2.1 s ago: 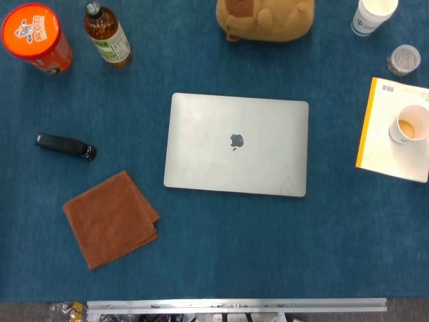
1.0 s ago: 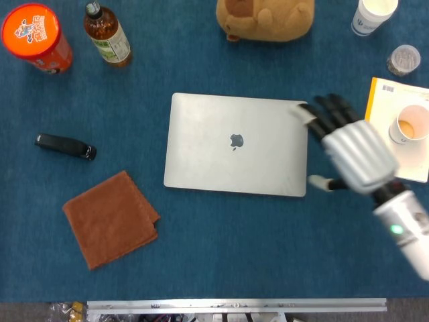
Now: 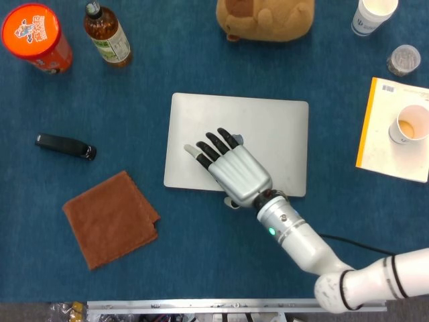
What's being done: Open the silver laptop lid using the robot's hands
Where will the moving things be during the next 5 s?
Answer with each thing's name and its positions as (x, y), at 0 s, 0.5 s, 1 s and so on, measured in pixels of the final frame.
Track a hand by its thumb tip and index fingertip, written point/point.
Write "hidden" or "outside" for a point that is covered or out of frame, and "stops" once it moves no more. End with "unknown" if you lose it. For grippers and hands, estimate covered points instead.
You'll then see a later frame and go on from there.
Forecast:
silver laptop: (237, 144) (237, 144) (237, 144) (236, 141) (234, 131) (234, 128) (236, 124) (239, 122) stops
left robot hand: outside outside outside outside outside outside (46, 193)/(68, 163) (81, 200)/(104, 166) (109, 204)/(133, 169) (132, 206)/(158, 172) (146, 204)/(173, 174)
right robot hand: (226, 199)/(186, 146) (223, 196)/(183, 145) (227, 193)/(188, 143) (228, 189)/(189, 142) (228, 177)/(187, 135) (229, 165)/(188, 121) (234, 152)/(193, 107) (239, 143)/(199, 98) (240, 139)/(200, 94) (241, 137)/(201, 91) (242, 136)/(202, 89)

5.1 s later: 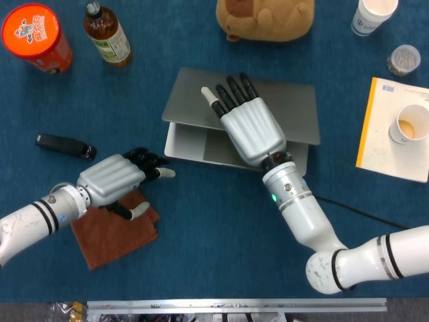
silver laptop: (240, 121) (241, 121) (244, 121) (246, 121) (246, 117) (247, 106) (249, 95) stops
left robot hand: (148, 204)/(174, 174) (158, 201)/(184, 171) (168, 199)/(193, 171) (168, 200)/(193, 172) (167, 199)/(191, 172) (166, 199)/(191, 171) (165, 198)/(189, 170) (157, 190)/(181, 160) (116, 162)/(139, 126) (43, 139)/(58, 95) outside
right robot hand: (242, 135)/(202, 89) (243, 133)/(204, 85) (248, 130)/(209, 83) (258, 116)/(220, 66) (281, 85)/(251, 32) (301, 53)/(283, 6) (314, 35)/(304, 0) (314, 35)/(305, 0) (336, 49)/(330, 0) outside outside

